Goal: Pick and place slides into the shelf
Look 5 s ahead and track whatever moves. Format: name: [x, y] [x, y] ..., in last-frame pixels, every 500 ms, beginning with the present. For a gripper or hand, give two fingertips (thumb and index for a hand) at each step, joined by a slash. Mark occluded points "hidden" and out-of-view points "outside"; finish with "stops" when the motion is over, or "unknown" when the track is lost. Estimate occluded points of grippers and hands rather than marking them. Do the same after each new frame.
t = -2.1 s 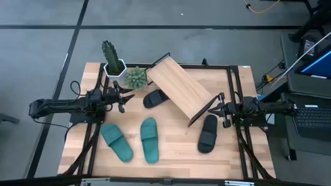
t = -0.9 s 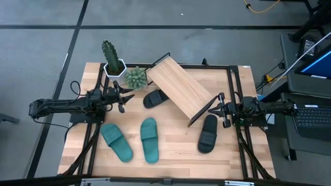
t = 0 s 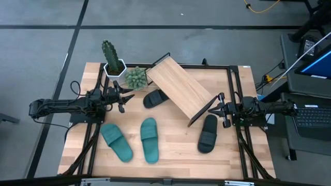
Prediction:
robot's left gripper: [134, 90]/[135, 95] [134, 90]/[135, 95] [134, 90]/[135, 95] [134, 90]/[135, 95] [134, 90]/[135, 95] [134, 90]/[135, 95] [134, 90]/[135, 95] [136, 103]/[136, 105] [136, 106]/[136, 106] [136, 106]/[136, 106] [136, 102]/[136, 102]

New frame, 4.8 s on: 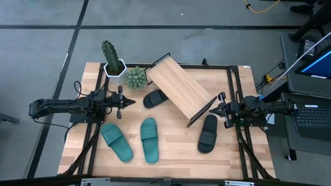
robot's left gripper: [136, 102]/[136, 102] [136, 102]/[136, 102] [136, 102]/[136, 103] [136, 107]/[136, 107] [135, 109]/[135, 109] [135, 109]/[135, 109] [135, 111]/[135, 111] [139, 109]/[139, 109] [141, 117]/[141, 117] [142, 126]/[142, 126] [146, 133]/[146, 133]
robot's right gripper: [210, 111]/[210, 111] [210, 111]/[210, 110] [211, 113]/[211, 113] [210, 109]/[210, 109] [206, 112]/[206, 112] [200, 117]/[200, 117] stops

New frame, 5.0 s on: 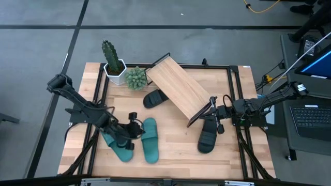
robot's left gripper: [146, 133]/[146, 133] [149, 137]/[149, 137] [150, 131]/[150, 131] [150, 131]/[150, 131] [150, 135]/[150, 135] [149, 139]/[149, 139] [152, 147]/[152, 147] [151, 148]/[151, 148] [147, 145]/[147, 145] [148, 144]/[148, 144] [148, 140]/[149, 145]

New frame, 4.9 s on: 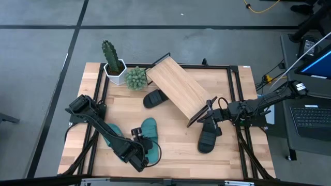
teal slide sandal: [149, 141] [149, 141] [150, 141] [150, 141] [150, 141] [150, 141] [150, 141] [150, 141] [150, 141] [151, 131] [152, 123]
robot's left gripper: [148, 141]/[149, 145] [147, 138]/[148, 143] [147, 133]/[148, 139] [148, 132]/[150, 138] [148, 133]/[149, 139] [148, 133]/[149, 138] [149, 135]/[149, 136] [149, 134]/[149, 134] [149, 133]/[149, 133] [150, 124]/[150, 124] [152, 115]/[152, 116]

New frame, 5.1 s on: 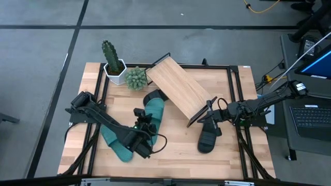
teal slide sandal: [152, 122] [152, 116] [151, 110] [155, 102] [159, 94] [162, 88] [163, 81] [163, 75] [163, 72] stops
human hand: outside outside outside outside outside outside outside [132, 185]/[137, 181] [132, 185]/[136, 180] [131, 183]/[136, 177] [132, 181]/[137, 174]
robot's left gripper: [152, 114]/[152, 114] [149, 105]/[149, 105] [149, 100]/[149, 100] [154, 95]/[154, 96] [160, 85]/[160, 85] [162, 78]/[162, 78] [165, 71]/[164, 72] [165, 67]/[165, 67] [165, 65]/[165, 65] stops
robot's right gripper: [197, 122]/[197, 122] [197, 122]/[197, 121] [197, 122]/[197, 122] [197, 122]/[197, 122] [197, 122]/[197, 121] [198, 121]/[198, 120] [199, 120]/[199, 119] [198, 117]/[198, 116] [197, 113]/[197, 112] stops

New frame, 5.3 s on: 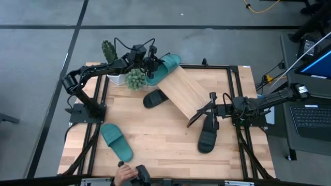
human hand: [132, 179]/[138, 172] [132, 178]/[138, 172] [132, 178]/[137, 171] [132, 178]/[136, 170] [132, 178]/[136, 170] [132, 178]/[136, 170] [132, 179]/[136, 171] [132, 180]/[134, 173] [130, 181]/[131, 175] outside outside
robot's left gripper: [165, 62]/[165, 62] [164, 62]/[164, 62] [164, 60]/[164, 61] [163, 59]/[163, 61] [163, 58]/[163, 61] [164, 59]/[164, 63] [163, 61]/[163, 64] [163, 61]/[162, 64] [160, 61]/[160, 65] [158, 61]/[158, 64] [155, 82]/[155, 86]

